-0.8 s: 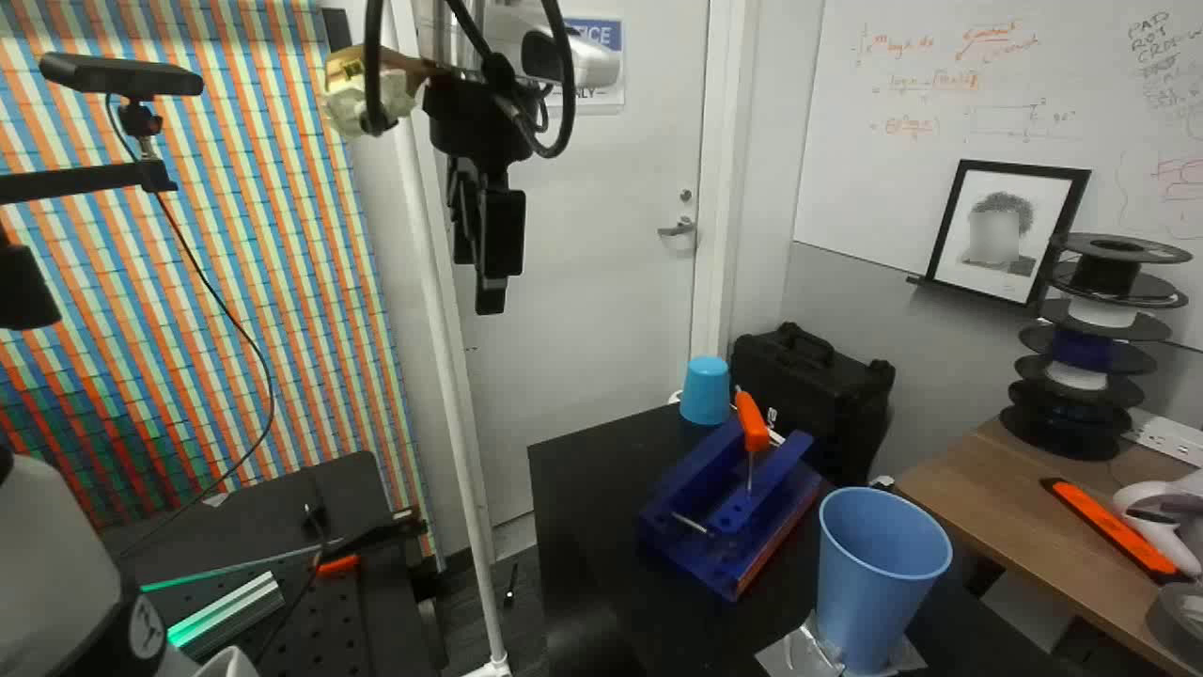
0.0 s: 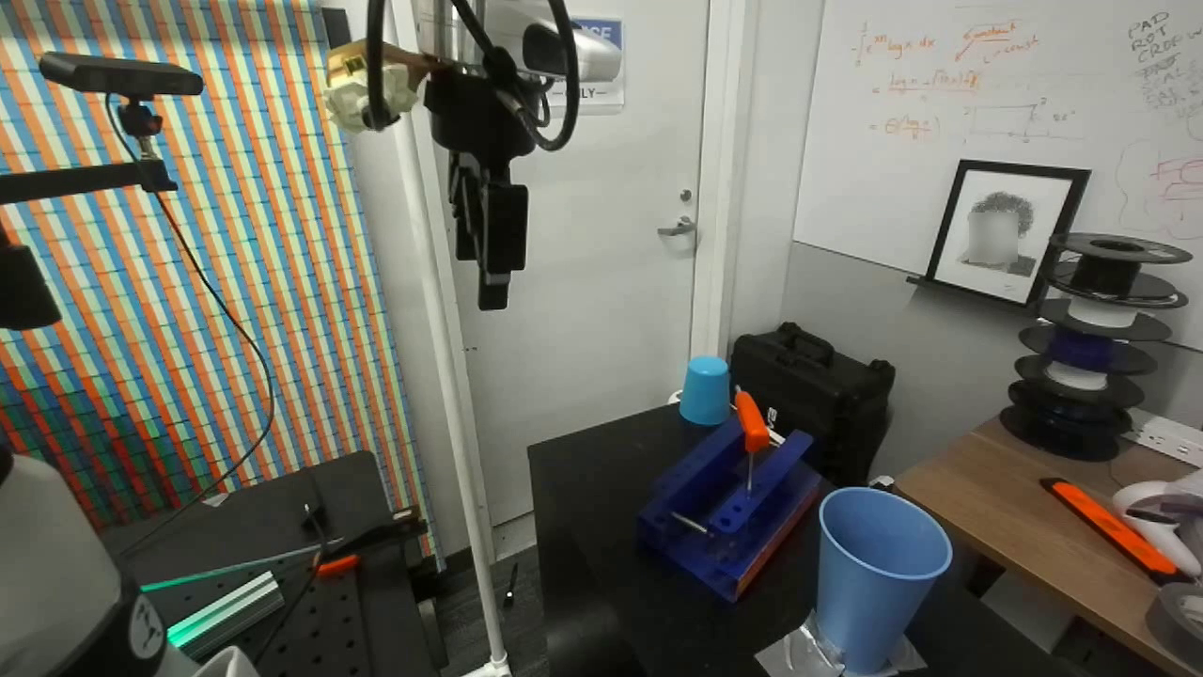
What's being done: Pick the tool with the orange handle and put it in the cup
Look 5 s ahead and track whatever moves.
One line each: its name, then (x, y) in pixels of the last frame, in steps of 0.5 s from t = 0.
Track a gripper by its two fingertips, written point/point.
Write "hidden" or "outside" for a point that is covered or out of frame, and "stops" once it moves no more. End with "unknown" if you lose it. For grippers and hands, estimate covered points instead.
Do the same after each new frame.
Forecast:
orange T-handle hex key: (752, 431) (752, 431) (752, 431) (752, 431) (752, 431) (752, 431) (752, 431) (752, 431) (758, 434) (794, 384) (857, 331)
dark blue tool stand: (729, 508) (729, 508) (729, 508) (729, 508) (729, 508) (729, 508) (729, 508) (729, 508) (727, 512) (749, 518) (754, 519)
gripper: (494, 308)/(469, 263) (494, 308)/(469, 263) (494, 308)/(469, 263) (528, 314)/(492, 275) (666, 326)/(600, 295) (755, 345)/(673, 322) (773, 398)/(687, 377) (777, 439)/(714, 425) (768, 454)/(746, 449) (805, 407)/(780, 403) (877, 327)/(846, 326)

